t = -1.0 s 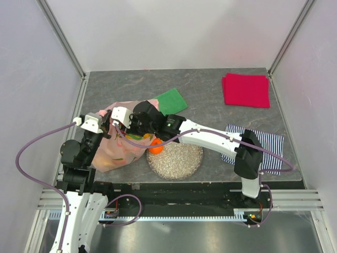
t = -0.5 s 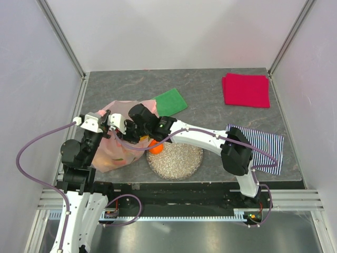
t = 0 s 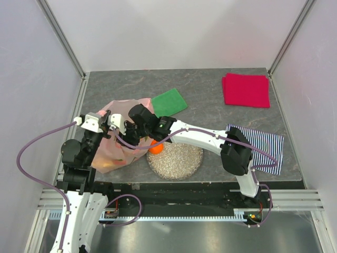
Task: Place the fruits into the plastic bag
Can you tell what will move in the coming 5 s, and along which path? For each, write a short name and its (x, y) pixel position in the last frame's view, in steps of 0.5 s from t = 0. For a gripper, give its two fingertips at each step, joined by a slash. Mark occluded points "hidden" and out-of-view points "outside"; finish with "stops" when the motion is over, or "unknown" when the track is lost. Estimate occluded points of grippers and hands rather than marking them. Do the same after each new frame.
orange fruit: (155, 146) (155, 146) (155, 146) (155, 146) (155, 147) (157, 147) hidden (162, 118) hidden hidden (139, 128)
robot's left gripper: (110, 110)/(110, 110) (111, 110)/(111, 110) (98, 108)/(98, 108) (94, 109)/(94, 109) stops
robot's right gripper: (121, 147)/(121, 137) (125, 139)/(128, 126) (149, 130)/(157, 116) (160, 151)/(171, 140) (152, 150)/(163, 139) (151, 148)/(159, 140) (169, 139)/(179, 132) (134, 118)/(144, 105) (122, 125)/(131, 114) (136, 125)/(146, 116) (130, 131)/(141, 119)

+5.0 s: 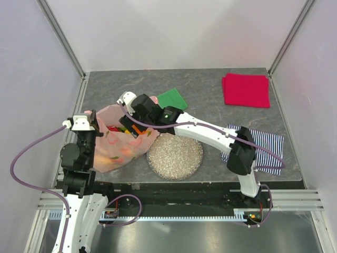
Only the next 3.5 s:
orange fruit: (139, 128) (143, 130) (146, 133) (144, 119) (145, 111) hidden hidden hidden
pink plastic bag: (124, 135) (125, 135) (125, 136) (122, 127) (123, 123) (123, 128) (124, 132) (125, 135)
robot's left gripper: (94, 109)/(94, 109) (94, 109)/(94, 109) (94, 109)/(94, 109) (91, 100)/(91, 100) (86, 95)/(86, 95) (82, 103)/(103, 103) (68, 112)/(93, 111) (58, 125)/(83, 119)
robot's right gripper: (129, 130)/(141, 117) (137, 116)/(151, 102) (151, 108)/(163, 99) (144, 91)/(144, 91) (140, 78)/(140, 78) (135, 96)/(150, 84) (164, 88)/(181, 77) (210, 98)/(230, 97)

